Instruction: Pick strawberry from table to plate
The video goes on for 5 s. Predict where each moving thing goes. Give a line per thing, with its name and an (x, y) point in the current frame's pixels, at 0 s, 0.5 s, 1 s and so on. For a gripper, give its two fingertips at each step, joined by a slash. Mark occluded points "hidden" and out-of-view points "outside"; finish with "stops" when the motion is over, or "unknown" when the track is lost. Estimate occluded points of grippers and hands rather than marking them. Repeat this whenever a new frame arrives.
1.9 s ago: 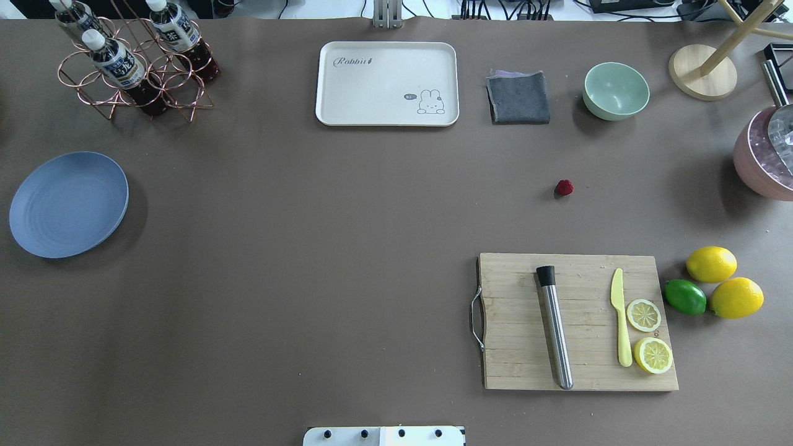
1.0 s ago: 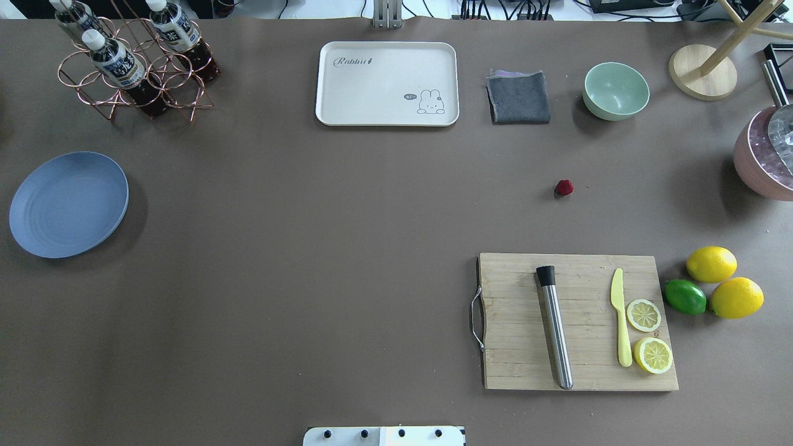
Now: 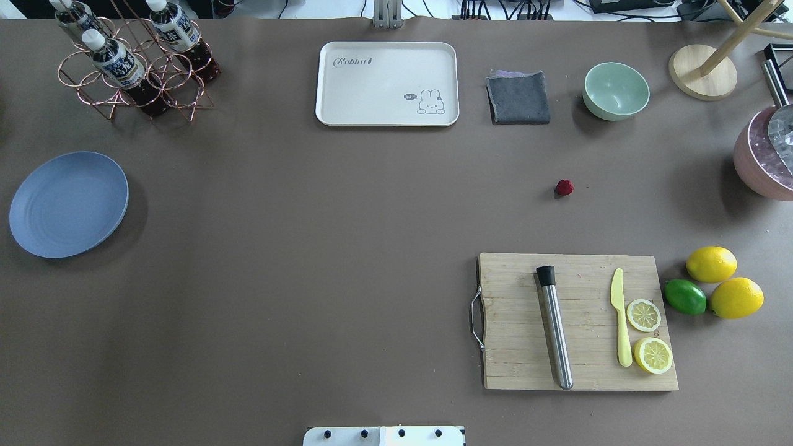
blue plate: (69, 204) (69, 204) (69, 204) (69, 204) (69, 204) (69, 204) (69, 204) (72, 205) (83, 207) (105, 192) (196, 177)
robot's left gripper: outside outside outside outside outside outside/(22, 174) (1, 186)/(34, 191) (15, 194)/(41, 199) (41, 198)/(44, 199) (60, 178)/(62, 178) (145, 171)/(147, 171)
robot's right gripper: outside outside outside outside (742, 153)/(788, 141) (696, 157)/(743, 147) (683, 158)/(731, 149) stops

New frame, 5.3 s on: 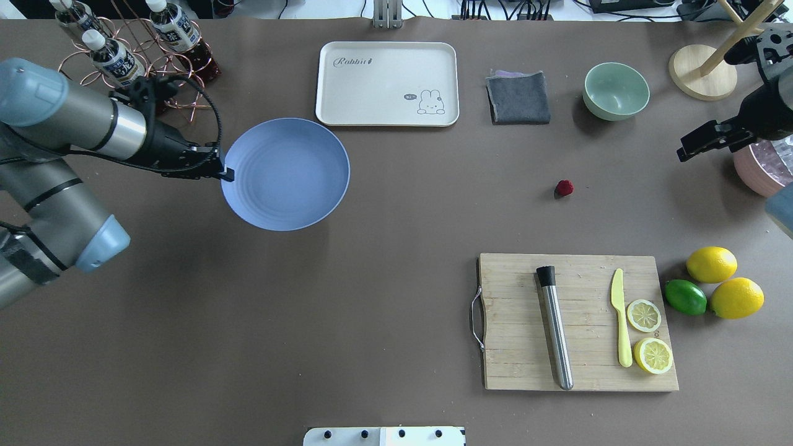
blue plate: (286, 175) (354, 183) (386, 204) (389, 212) stops
robot's left gripper: (229, 177)/(230, 176) (313, 189)/(315, 188) (332, 208)/(334, 208) (329, 210)/(339, 208) (262, 191)/(299, 183) (198, 179)/(235, 173) stops
robot's right gripper: (681, 156)/(728, 147) (680, 156)/(727, 147) (681, 156)/(728, 147) (678, 156)/(725, 147) (630, 159)/(678, 152) (572, 172)/(617, 169) (552, 175)/(590, 172) (544, 192)/(578, 189) (543, 192)/(575, 189) (549, 188)/(581, 184) (555, 189)/(579, 185)

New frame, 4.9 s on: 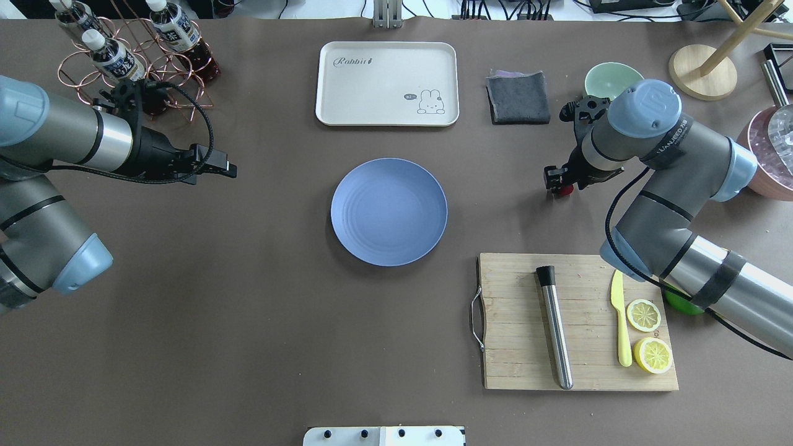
red strawberry: (564, 188) (544, 179) (522, 172) (471, 190) (429, 207) hidden hidden (389, 212) stops
robot's left gripper: (197, 179)/(234, 173) (197, 178)/(233, 172) (136, 159)/(174, 155) outside/(22, 126) outside outside outside outside outside outside outside
robot's right gripper: (553, 188)/(580, 185) (553, 182)/(567, 180) (511, 172)/(528, 173) (441, 199)/(458, 201) (389, 211)/(405, 214) (387, 211)/(402, 213) (386, 211)/(401, 214) (376, 206)/(408, 210) (403, 160)/(450, 164) (551, 116)/(602, 112) (683, 114)/(735, 108)

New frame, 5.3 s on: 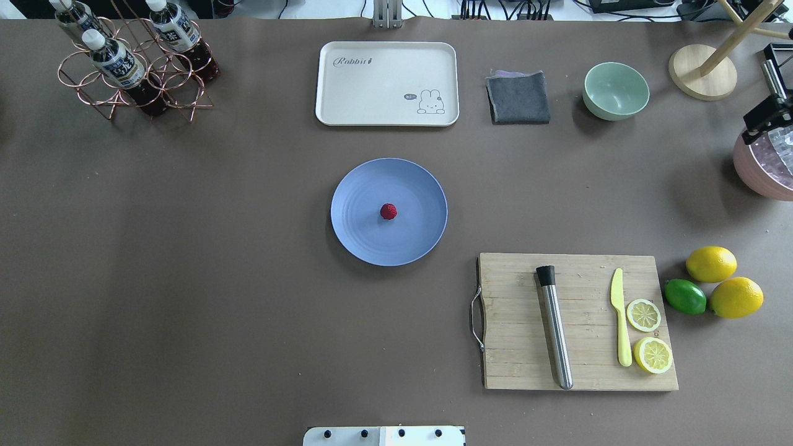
robot's right gripper: (749, 140)/outside outside outside outside outside outside outside stops

